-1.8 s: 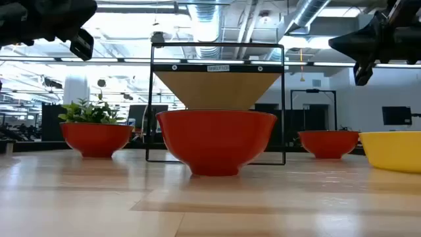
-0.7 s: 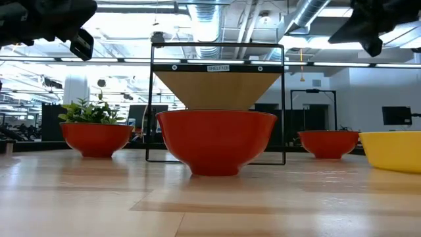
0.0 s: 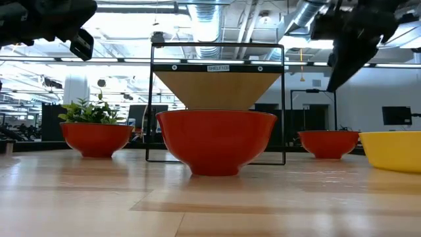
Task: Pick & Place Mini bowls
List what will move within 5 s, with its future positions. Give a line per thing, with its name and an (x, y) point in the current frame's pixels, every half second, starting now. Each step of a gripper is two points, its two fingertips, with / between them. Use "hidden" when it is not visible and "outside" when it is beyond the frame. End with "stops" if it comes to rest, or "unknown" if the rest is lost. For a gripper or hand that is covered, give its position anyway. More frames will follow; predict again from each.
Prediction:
red mini bowl: (328, 144) (328, 144) (328, 144) (328, 144) (331, 137) (329, 117) (297, 67) (256, 46) (215, 25) (217, 36) (216, 51)
robot's right gripper: (327, 95)/(327, 96) (336, 121)/(333, 121) (333, 137)/(331, 136) (330, 144)/(329, 142) (328, 140)/(328, 140) (324, 112)/(324, 112) (304, 49)/(304, 49) (262, 15)/(262, 15) (231, 25)/(231, 25) (232, 28)/(232, 28) (231, 50)/(231, 50)

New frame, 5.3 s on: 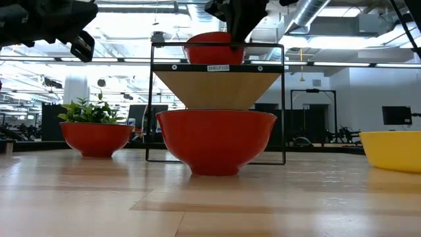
robot's right gripper: (231, 50)/(231, 50) (231, 54)/(229, 54) (231, 55)/(228, 55) (231, 54)/(228, 55) (232, 55)/(229, 55) (236, 56)/(229, 58) (244, 2)/(235, 13) outside outside outside outside

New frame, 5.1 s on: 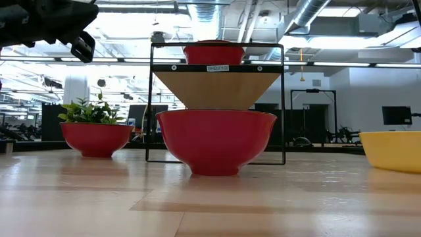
robot's right gripper: outside outside (246, 32)/(226, 47) (232, 49)/(215, 64) (221, 101)/(207, 109) (210, 101)/(200, 107) (214, 100)/(205, 107) (220, 96)/(210, 106) (252, 76)/(234, 96) (329, 24)/(287, 74) (210, 61)/(213, 87)

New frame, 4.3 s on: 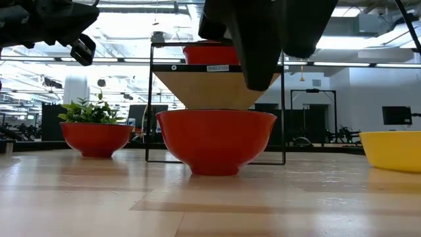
red mini bowl: (216, 142) (216, 142) (216, 142) (216, 142) (217, 142) (219, 139) (223, 127) (231, 59) hidden hidden hidden
robot's left gripper: (98, 13)/(97, 12) (98, 13)/(97, 12) (98, 13)/(97, 12) (98, 13)/(97, 12) (98, 13)/(97, 12) (98, 13)/(97, 12) (98, 13)/(97, 12) (101, 26)/(100, 25) (102, 32)/(101, 31) stops
robot's right gripper: (293, 56)/(260, 88) (299, 16)/(273, 68) (182, 85)/(191, 100) (175, 103)/(184, 113) (189, 145)/(198, 148) (193, 146)/(198, 148) (204, 125)/(205, 125) (210, 33)/(210, 33) outside outside outside

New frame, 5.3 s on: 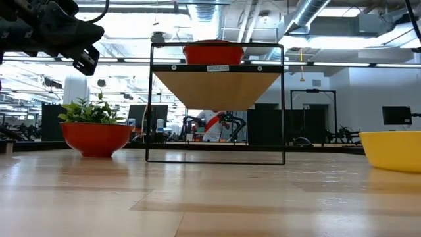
red mini bowl: hidden hidden hidden (216, 29) (214, 41) (214, 44) (213, 48) (213, 51) stops
robot's right gripper: outside outside (224, 6)/(224, 6) (217, 35)/(217, 35) (216, 39)/(216, 39) (216, 39)/(216, 40) (219, 31)/(216, 34) (218, 21)/(217, 24) (217, 26)/(216, 27) (216, 27)/(216, 27) (216, 32)/(216, 32)

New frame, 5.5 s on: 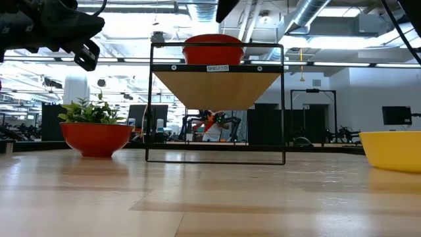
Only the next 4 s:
robot's left gripper: (103, 23)/(102, 22) (103, 22)/(102, 21) (103, 16)/(102, 15) (103, 11)/(102, 9) (110, 21)/(109, 20) (121, 52)/(120, 50) (98, 79)/(98, 78) (85, 86)/(84, 85) (79, 94)/(78, 93)
robot's right gripper: (219, 21)/(219, 21) outside outside outside outside outside outside outside (337, 10)/(337, 10)

